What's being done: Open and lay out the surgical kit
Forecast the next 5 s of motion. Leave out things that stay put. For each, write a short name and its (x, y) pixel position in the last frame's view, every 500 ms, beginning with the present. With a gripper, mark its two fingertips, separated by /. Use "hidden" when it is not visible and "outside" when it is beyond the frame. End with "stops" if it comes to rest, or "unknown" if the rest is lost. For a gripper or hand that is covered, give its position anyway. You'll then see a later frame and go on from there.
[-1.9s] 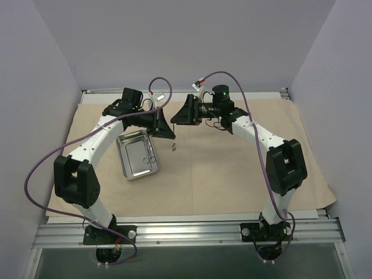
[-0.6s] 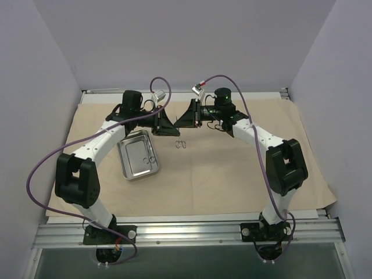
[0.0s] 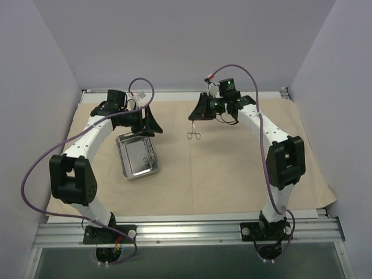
small steel ring-handled forceps: (194, 128) (238, 130) (258, 132) (261, 131) (254, 129) (245, 120) (244, 110) (242, 114) stops
robot's left gripper: (156, 135)/(163, 131) (137, 145)/(147, 142) (136, 147)/(146, 144) (136, 148)/(146, 145) (134, 148)/(144, 145) (135, 149)/(144, 146) (132, 149)/(142, 146) (132, 149)/(142, 145) (136, 149)/(146, 147) (141, 158)/(146, 158) (140, 161)/(144, 160)
robot's right gripper: (189, 119)/(191, 119) (240, 127)/(242, 128) (259, 127)/(261, 127) (260, 128)/(262, 128) (256, 124)/(258, 125) (246, 120)/(247, 122) (252, 106)/(252, 107) (249, 109)/(250, 114) (248, 106)/(253, 115) (251, 110)/(260, 117) (251, 117)/(261, 125)

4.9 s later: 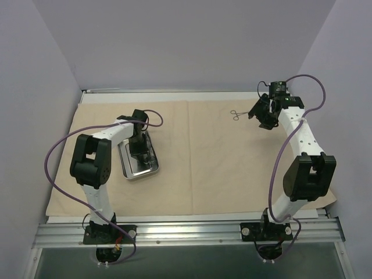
steel surgical scissors: (148, 152) (145, 152) (142, 151) (140, 151) (137, 152) stops
robot's left gripper: (140, 161)/(145, 160) (141, 160)/(141, 160) (137, 156)/(137, 156) (134, 157)/(134, 157) (128, 159)/(136, 158) (135, 146)/(141, 146) (138, 147)/(140, 147) (138, 147)/(138, 147) (136, 138)/(136, 138) (131, 147)/(140, 147) (135, 145)/(141, 145)
robot's right gripper: (250, 118)/(260, 126) (251, 116)/(261, 124) (238, 116)/(249, 123) (237, 116)/(248, 123) (237, 116)/(248, 122) (237, 116)/(248, 123) (237, 117)/(248, 123) (229, 116)/(240, 122) (204, 118)/(215, 122) (204, 123)/(215, 128) (206, 123)/(217, 128)

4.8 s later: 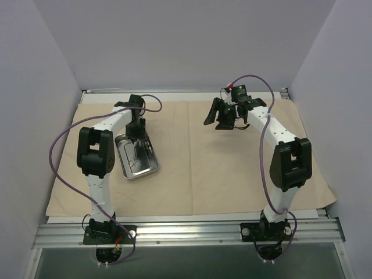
robot's left gripper: (134, 144)/(141, 143) (136, 145)/(139, 145) (137, 145)/(137, 145) (138, 139)/(138, 139) (139, 137)/(139, 137) (132, 140)/(141, 140) (135, 140)/(142, 140) (138, 139)/(140, 139) (138, 138)/(138, 138) (137, 132)/(137, 132) (138, 133)/(138, 133)
robot's right gripper: (205, 124)/(216, 128) (209, 123)/(219, 127) (203, 122)/(214, 127) (183, 123)/(192, 127) (162, 125)/(170, 128) (167, 131)/(175, 133) (178, 128)/(186, 131) (181, 128)/(189, 131) (180, 129)/(188, 132) (175, 129)/(183, 131) (157, 134)/(165, 135)

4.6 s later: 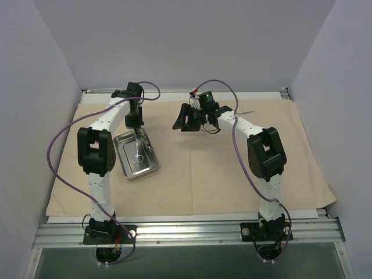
steel surgical scissors: (137, 148) (139, 148) (140, 149) (141, 149) (144, 147) (153, 141) (173, 112) (177, 108) (179, 108) (181, 111) (182, 112)
robot's left gripper: (137, 132)/(137, 132) (139, 132)/(139, 132) (140, 133)/(140, 133) (141, 131)/(141, 131) (142, 131)/(142, 131) (134, 123)/(148, 120) (153, 129)/(163, 126) (167, 122)/(174, 118) (174, 117)/(174, 117) (176, 121)/(176, 121) (177, 121)/(177, 121)
robot's right gripper: (173, 128)/(181, 130) (153, 134)/(161, 136) (143, 134)/(151, 136) (139, 141)/(145, 142) (139, 143)/(140, 143) (150, 136)/(151, 136) (172, 107)/(173, 108) (174, 103)/(175, 103) (177, 100)/(182, 104) (178, 97)/(187, 103) (180, 107)/(184, 109)

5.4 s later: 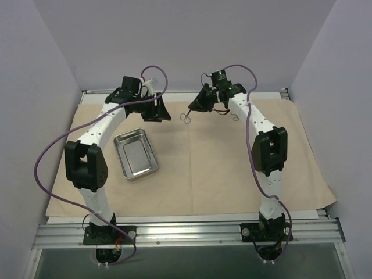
steel surgical scissors: (190, 110) (223, 115) (246, 119) (248, 122) (248, 124) stops
robot's left gripper: (162, 120)/(171, 118) (142, 124)/(151, 122) (136, 125)/(144, 122) (133, 126)/(141, 123) (131, 127)/(138, 123) (129, 128)/(138, 123) (130, 133)/(140, 128) (143, 145)/(148, 143) (146, 164)/(146, 164) (151, 171)/(151, 171) (146, 168)/(146, 168)
robot's right gripper: (190, 107)/(192, 108) (241, 109)/(242, 111) (250, 120)/(251, 123) (251, 124)/(252, 126) (249, 123)/(250, 125) (247, 123)/(248, 128) (245, 124)/(249, 134) (234, 116)/(245, 126) (240, 122)/(252, 132) stops

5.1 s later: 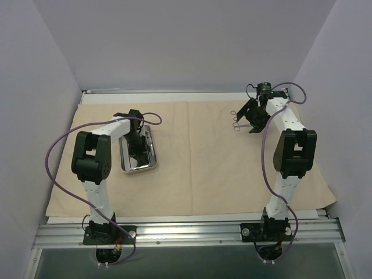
slim steel tweezers: (148, 149) hidden hidden hidden hidden (142, 152) (147, 137) (172, 126) (175, 118) (176, 115) (176, 114)
robot's left gripper: (145, 164)/(145, 164) (142, 152)/(145, 152) (137, 160)/(147, 159) (137, 165)/(147, 165) (140, 164)/(141, 164) (138, 151)/(138, 151) (146, 136)/(146, 136) (172, 121)/(172, 121) (176, 111)/(176, 111) stops
robot's right gripper: (238, 121)/(250, 132) (237, 122)/(249, 132) (235, 126)/(246, 136) (234, 126)/(245, 137) (233, 127)/(245, 138) (233, 127)/(245, 138) (209, 114)/(220, 123) (185, 109)/(187, 114) (177, 114)/(179, 119) (176, 115)/(177, 118) (174, 114)/(174, 116)

